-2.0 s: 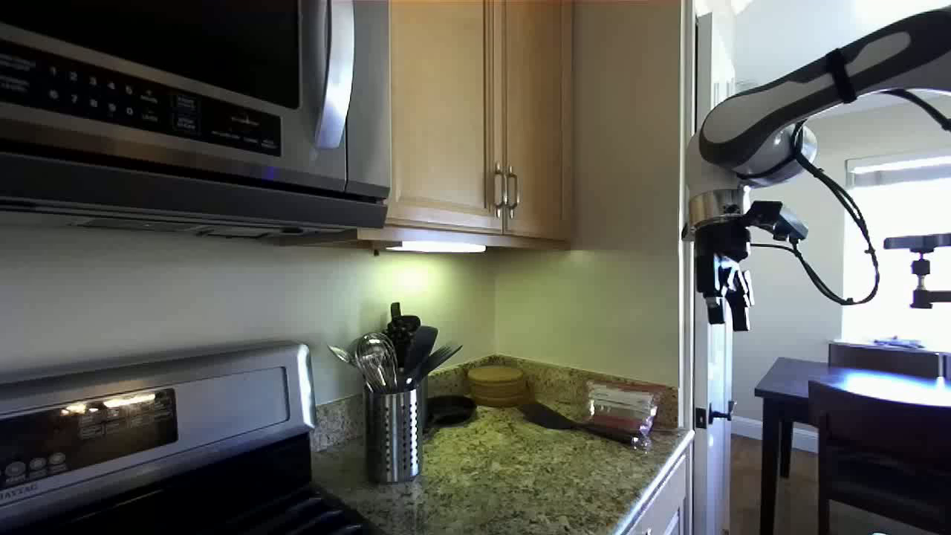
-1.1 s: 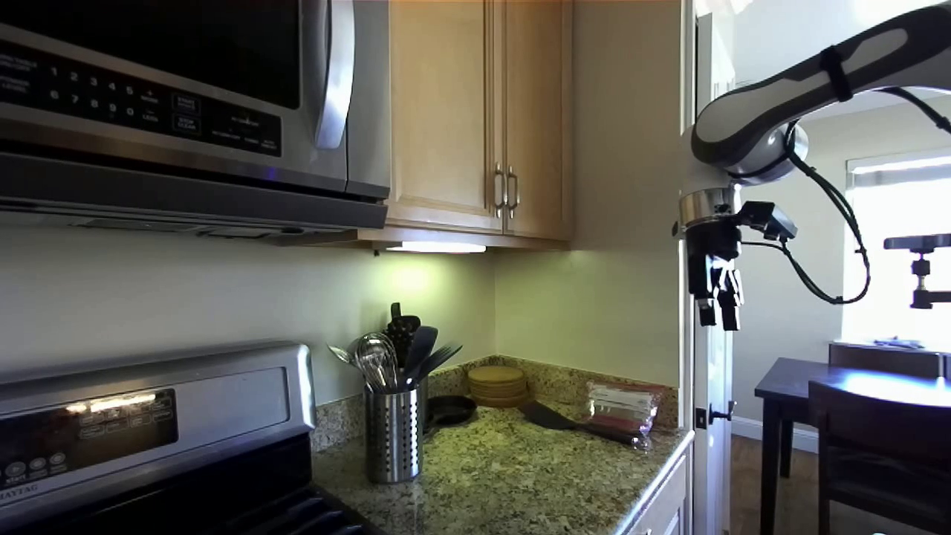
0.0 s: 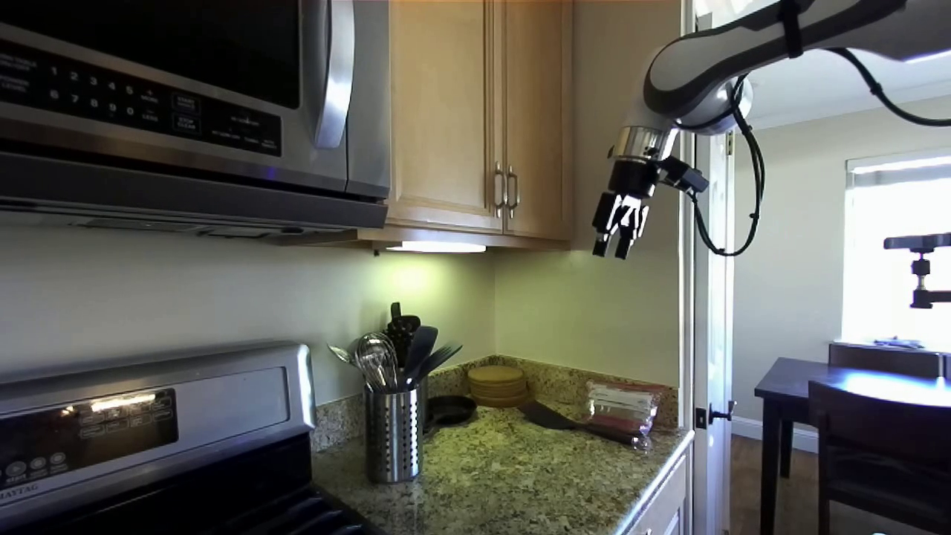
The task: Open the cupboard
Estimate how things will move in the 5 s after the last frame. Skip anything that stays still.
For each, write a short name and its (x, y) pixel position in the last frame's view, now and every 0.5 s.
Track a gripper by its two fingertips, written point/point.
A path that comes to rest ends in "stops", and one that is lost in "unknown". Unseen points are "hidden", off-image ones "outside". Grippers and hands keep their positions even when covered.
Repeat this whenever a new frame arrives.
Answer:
gripper: (619, 257)/(599, 255) (617, 256)/(598, 255) (584, 248)/(556, 243) (552, 228)/(523, 225) (539, 198)/(511, 195) (531, 193)/(506, 191) (521, 200)/(497, 198) (519, 204)/(496, 201) (523, 192)/(501, 192) (517, 191)/(495, 190) (507, 197)/(490, 197)

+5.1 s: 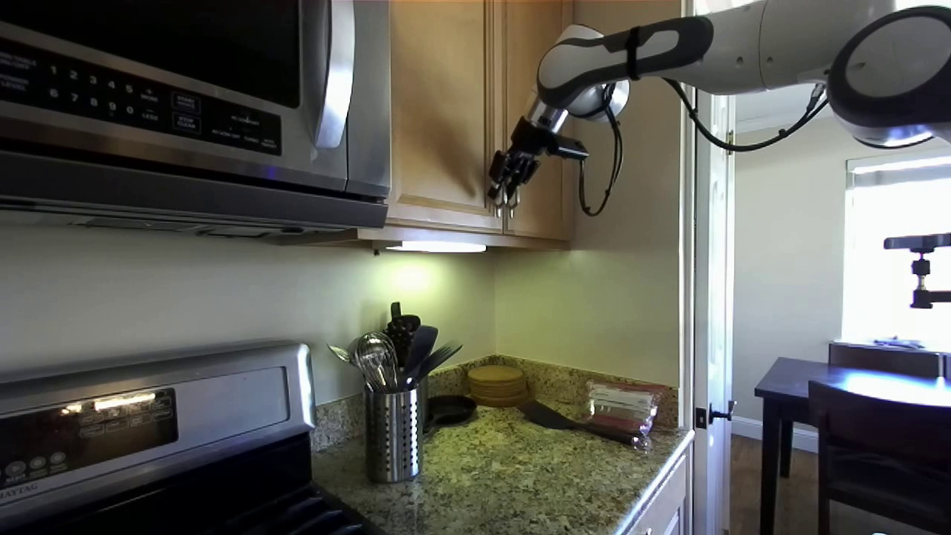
wooden cupboard door with metal handle: (444, 113) (444, 113) (444, 113) (455, 112) (467, 112) (480, 111) (486, 109) stops
gripper: (506, 198)/(492, 198) (505, 198)/(501, 198) (505, 198)/(501, 198) (518, 196)/(513, 196) (542, 188)/(537, 189) (565, 176)/(561, 176) (573, 161)/(567, 159) (575, 158)/(563, 146) (602, 147)/(591, 127) (649, 131)/(634, 111) (616, 192)/(592, 189)

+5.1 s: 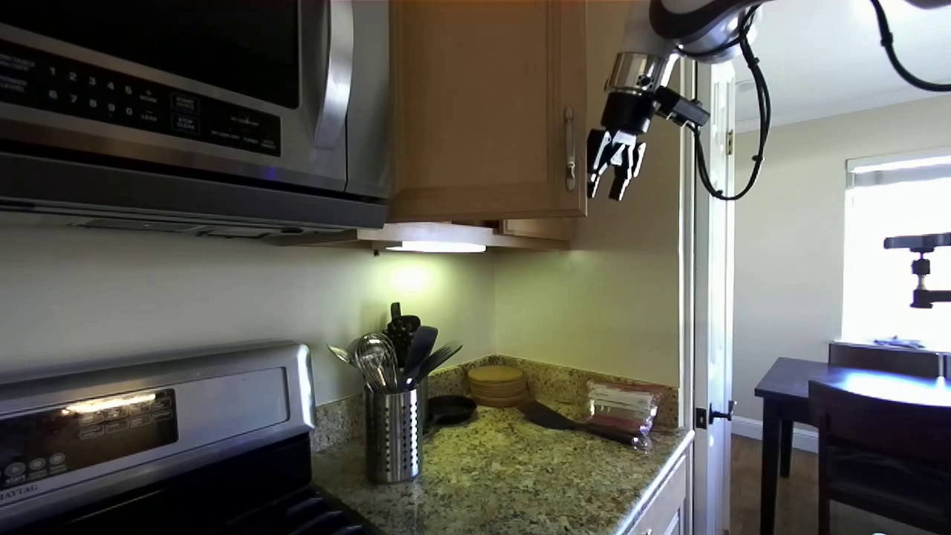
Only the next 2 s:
gripper: (613, 198)/(588, 196) (603, 201)/(578, 200) (583, 193)/(558, 189) (563, 193)/(538, 184) (575, 242)/(546, 237)

